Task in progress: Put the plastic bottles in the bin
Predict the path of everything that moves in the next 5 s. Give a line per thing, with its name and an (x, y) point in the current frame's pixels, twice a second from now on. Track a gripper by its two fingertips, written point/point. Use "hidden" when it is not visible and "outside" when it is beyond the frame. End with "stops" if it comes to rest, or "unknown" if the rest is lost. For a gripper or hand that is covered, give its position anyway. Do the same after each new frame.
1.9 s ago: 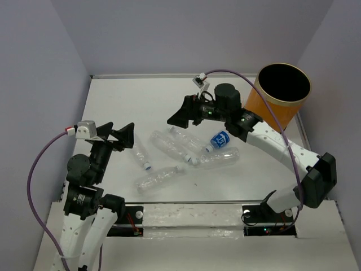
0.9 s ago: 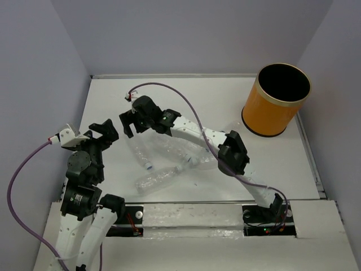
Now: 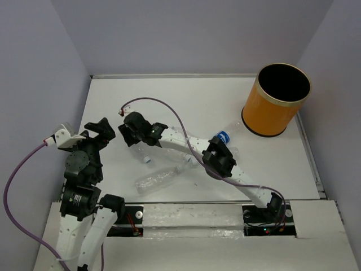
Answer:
clear bottle with blue-white cap: (137, 143) (207, 60) (303, 58) (281, 82) hidden (272, 94) (272, 94) (272, 94) (272, 94) (272, 94) hidden
clear bottle with white cap: (170, 147) (170, 147) (170, 147) (170, 147) (171, 147) (171, 146) (164, 133) (139, 119) (112, 116) (110, 118) (104, 116)
clear bottle with white cap: (159, 179) (159, 179) (159, 179) (159, 179) (159, 179) (159, 179) (159, 179) (159, 179) (159, 179) (161, 168) (236, 82)
robot's left gripper: (86, 129)/(104, 118) (95, 127)/(113, 117) (139, 138)/(153, 130) (153, 137)/(167, 129) (153, 139)/(167, 130) (153, 137)/(164, 130) (146, 124)/(157, 116) (110, 109)/(123, 99) (83, 111)/(97, 100) (80, 113)/(94, 102) (73, 109)/(87, 99)
robot's right gripper: (126, 139)/(135, 133) (199, 47)/(212, 47) (306, 43)/(319, 49) (291, 46)/(311, 55) (230, 68)/(248, 69) (192, 117)/(207, 111) (180, 157)/(188, 144) (156, 187)/(157, 167) (149, 190)/(149, 172) (149, 174)/(151, 163) (221, 80)/(233, 75)

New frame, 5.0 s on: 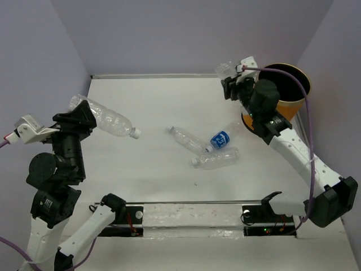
clear bottle with white cap: (104, 116) (139, 109) (180, 101) (207, 105) (221, 97) (277, 67) (284, 76) (282, 90) (288, 92) stops
clear bottle with white cap: (236, 82) (284, 69) hidden hidden hidden hidden hidden hidden hidden hidden hidden
robot's left gripper: (73, 109)/(87, 99) (113, 94)/(127, 89) (154, 77)/(168, 73) (200, 86)/(214, 86) (193, 85)/(212, 86) (160, 112)/(179, 108) (166, 131)/(183, 128) (167, 143)/(183, 142) (149, 143)/(165, 140) (142, 142)/(159, 138) (142, 142)/(158, 138)
robot's right gripper: (221, 80)/(233, 75) (291, 52)/(303, 56) (267, 61)/(283, 64) (210, 115)/(215, 105) (204, 110)/(209, 105) (275, 59)/(285, 63) (288, 64)/(307, 73) (236, 71)/(254, 69) (174, 141)/(184, 128) (169, 138)/(177, 129) (166, 139)/(175, 128)

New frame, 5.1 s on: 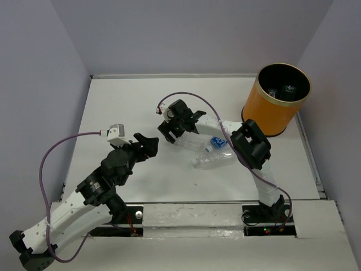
clear bottle with blue-white cap: (186, 140) (180, 121) (294, 48) (286, 84) (267, 89) stops
clear bottle with white cap: (216, 159) (216, 159) (216, 159) (216, 159) (216, 160) (217, 164) (219, 156) (226, 153) (249, 98) (295, 62) (289, 84)
robot's left gripper: (141, 142)/(157, 138) (146, 143)/(163, 141) (182, 141)/(198, 147) (205, 146)/(217, 159) (206, 154)/(216, 168) (207, 164)/(214, 175) (207, 160)/(216, 170) (216, 158)/(225, 169) (199, 133)/(216, 144) (205, 130)/(221, 139) (214, 136)/(226, 145)
robot's right gripper: (167, 140)/(175, 129) (162, 115)/(170, 108) (290, 25)/(306, 29) (300, 48)/(318, 59) (286, 68)/(302, 77) (259, 108)/(271, 114) (237, 137)/(245, 143) (226, 143)/(229, 145) (248, 84)/(255, 86) (301, 51)/(315, 58) (294, 70)/(315, 80)

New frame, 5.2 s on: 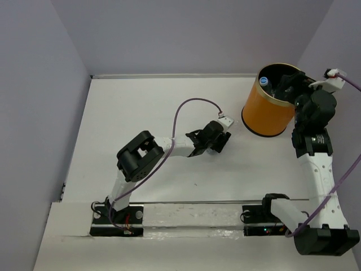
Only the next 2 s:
clear bottle with blue label: (225, 136) (222, 132) (233, 133) (271, 95) (297, 73)
robot's left gripper: (214, 137)/(224, 144) (211, 137)/(221, 143) (223, 141)/(232, 149) (198, 124)/(215, 136) (148, 132)/(168, 139)
robot's right gripper: (284, 76)/(303, 85) (238, 125)/(248, 129) (233, 127)/(238, 129) (268, 70)/(275, 73) (306, 58)/(318, 62)

